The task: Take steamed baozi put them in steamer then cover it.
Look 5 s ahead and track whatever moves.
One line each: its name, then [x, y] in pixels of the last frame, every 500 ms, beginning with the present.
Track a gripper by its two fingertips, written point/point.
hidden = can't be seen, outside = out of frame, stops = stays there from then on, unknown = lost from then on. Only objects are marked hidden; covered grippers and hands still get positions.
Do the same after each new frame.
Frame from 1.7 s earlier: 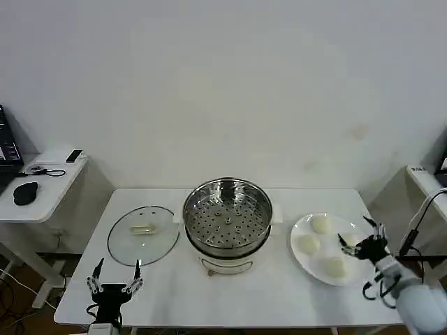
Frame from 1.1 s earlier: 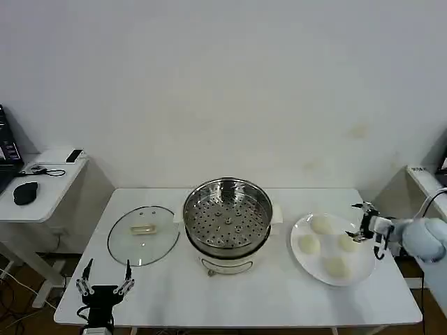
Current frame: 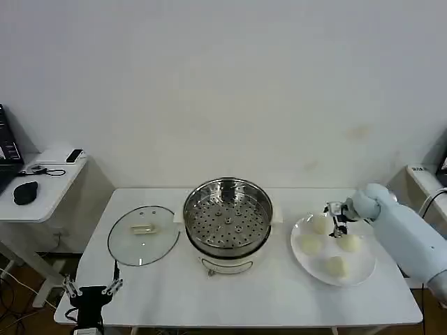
white baozi: [321, 224] [321, 224] [322, 225] [328, 213] [316, 186] [282, 185] [245, 191] [228, 196] [226, 198] stops
robot's left gripper: [83, 258]/[116, 257] [80, 259]/[114, 258] [79, 260]/[113, 258] [78, 263]/[112, 260] [74, 264]/[109, 261] [67, 261]/[102, 257] [61, 261]/[96, 257] [58, 262]/[94, 257] [58, 261]/[94, 257] [63, 254]/[99, 250] [70, 237]/[106, 235]
robot's right gripper: [326, 236]/[322, 216] [324, 236]/[320, 219] [324, 236]/[320, 221] [329, 224]/[326, 208] [320, 195]/[316, 178] [272, 183]/[265, 166] [241, 201]/[229, 187] [231, 205]/[217, 194] [233, 206]/[214, 195] [232, 200]/[213, 187] [277, 199]/[262, 179]

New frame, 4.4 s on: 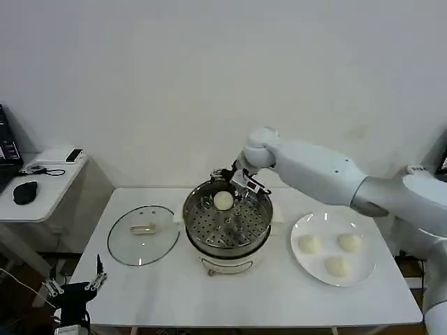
white baozi: [309, 244] [309, 244] [309, 244] [309, 244] [309, 244] [309, 243] [310, 241] [310, 227] [291, 196] [242, 185] [213, 203]
robot's left gripper: [63, 255]/[98, 252] [69, 241]/[104, 238] [75, 229]/[110, 229] [66, 228]/[101, 228] [63, 230]/[98, 230] [61, 231]/[97, 231] [59, 230]/[95, 230] [56, 228]/[93, 227] [57, 225]/[93, 225] [51, 223]/[89, 223] [47, 222]/[85, 221]
robot's right gripper: [230, 202]/[211, 190] [264, 194]/[248, 176] [315, 231]/[304, 208] [324, 248]/[316, 225] [319, 254]/[312, 233] [311, 256]/[304, 236] [309, 255]/[304, 240] [313, 241]/[309, 225] [292, 201]/[288, 183] [234, 195]/[232, 176] [208, 216]/[207, 198]

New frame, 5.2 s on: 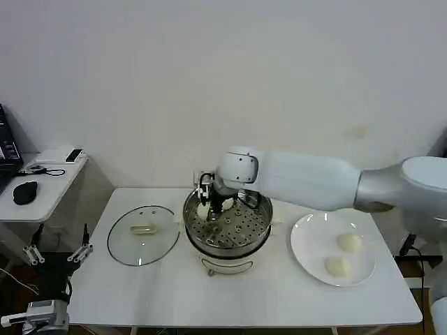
white baozi: [207, 210] [205, 219] stops
white baozi: [337, 266] [337, 266] [337, 266] [337, 266] [337, 266] [337, 266] [337, 266] [337, 266] [339, 260] [334, 232] [299, 188]
robot's left gripper: [46, 222]/[85, 221] [44, 222]/[83, 222] [48, 221]/[87, 221] [59, 222]/[96, 222] [68, 227]/[103, 227] [68, 229]/[103, 230] [68, 232]/[102, 232] [69, 232]/[103, 232] [68, 232]/[102, 233] [64, 229]/[99, 229] [57, 229]/[93, 229]
robot's right gripper: [204, 223]/[203, 205] [202, 232]/[201, 210] [206, 223]/[204, 201] [256, 213]/[252, 189] [323, 240]/[317, 216] [346, 272]/[339, 248] [344, 279]/[338, 256] [341, 281]/[336, 261] [342, 276]/[337, 258] [339, 245]/[334, 227] [300, 201]/[295, 182]

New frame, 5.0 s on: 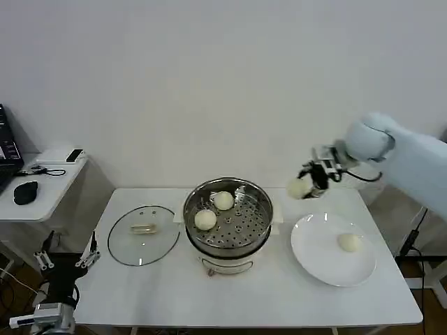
white baozi: [299, 188] [245, 198] [232, 225] [232, 235] stops
robot's left gripper: [57, 229]/[93, 229] [46, 231]/[84, 230] [36, 233]/[76, 231] [38, 232]/[78, 230] [40, 229]/[79, 227] [48, 224]/[86, 223] [59, 219]/[97, 219] [65, 220]/[101, 221] [62, 224]/[99, 225] [63, 225]/[99, 225] [59, 225]/[95, 225]
robot's right gripper: [300, 201]/[295, 182] [250, 209]/[240, 192] [239, 236]/[225, 222] [241, 247]/[222, 232] [242, 236]/[224, 219] [262, 204]/[250, 183] [324, 215]/[318, 193] [359, 245]/[354, 222] [360, 252]/[356, 231] [352, 255]/[348, 235] [351, 254]/[349, 238]

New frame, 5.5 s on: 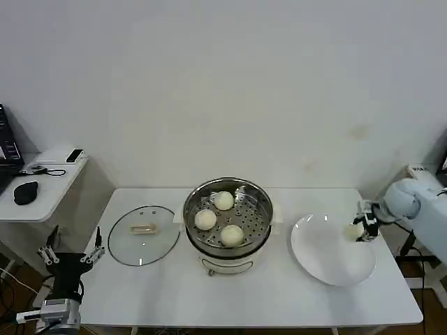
white baozi: [354, 232] [320, 196] [269, 184] [249, 199] [248, 208] [248, 211] stops
robot's left gripper: [62, 224]/[98, 224] [65, 222]/[101, 223] [59, 223]/[95, 223] [54, 222]/[92, 222] [50, 222]/[88, 221] [50, 223]/[88, 222] [50, 226]/[87, 225] [55, 226]/[91, 226] [77, 220]/[107, 228] [125, 226]/[137, 241] [143, 224]/[148, 239]
robot's right gripper: [354, 243]/[351, 227] [321, 204]/[318, 187] [263, 196]/[261, 177] [248, 213]/[247, 195] [247, 220]/[247, 203] [245, 221]/[246, 200] [235, 197]/[238, 174] [226, 175]/[241, 153] [301, 185]/[329, 175] [356, 221]/[390, 218] [368, 234]/[404, 232]

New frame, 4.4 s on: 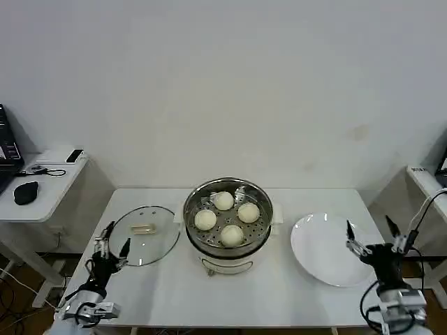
glass lid with cream handle: [143, 236] [143, 236] [143, 236] [143, 236] [143, 236] [137, 233] [118, 228] [128, 214] [158, 207] [196, 206] [216, 210]
robot's left gripper: [118, 224]/[132, 238] [141, 225]/[147, 240] [146, 219]/[150, 235] [145, 211]/[148, 226] [145, 215]/[145, 215] [142, 216]/[142, 216] [123, 209]/[123, 209] [115, 186]/[115, 186] [162, 187]/[162, 187] [198, 183]/[198, 183] [222, 186]/[222, 186]
robot's right gripper: [351, 216]/[383, 212] [368, 232]/[403, 230] [370, 241]/[406, 240] [369, 247]/[405, 246] [369, 248]/[405, 247] [359, 248]/[394, 247] [345, 248]/[378, 246] [336, 250]/[367, 247] [325, 254]/[355, 250] [308, 255]/[337, 250] [299, 259]/[327, 253]

